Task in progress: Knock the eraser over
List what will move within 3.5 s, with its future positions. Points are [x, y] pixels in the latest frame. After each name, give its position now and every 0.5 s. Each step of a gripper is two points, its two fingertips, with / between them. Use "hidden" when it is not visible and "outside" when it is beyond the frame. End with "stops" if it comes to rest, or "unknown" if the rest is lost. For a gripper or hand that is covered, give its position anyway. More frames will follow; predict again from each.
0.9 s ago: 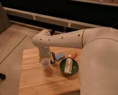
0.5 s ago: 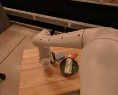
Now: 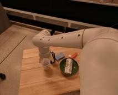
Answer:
robot's right gripper: [41, 63]/[52, 61] [41, 63]/[52, 61] [44, 62]/[50, 62] [48, 57]/[48, 57] [52, 52]/[52, 52] [55, 53]/[55, 53] [55, 56]/[56, 56] [55, 58]/[56, 58]

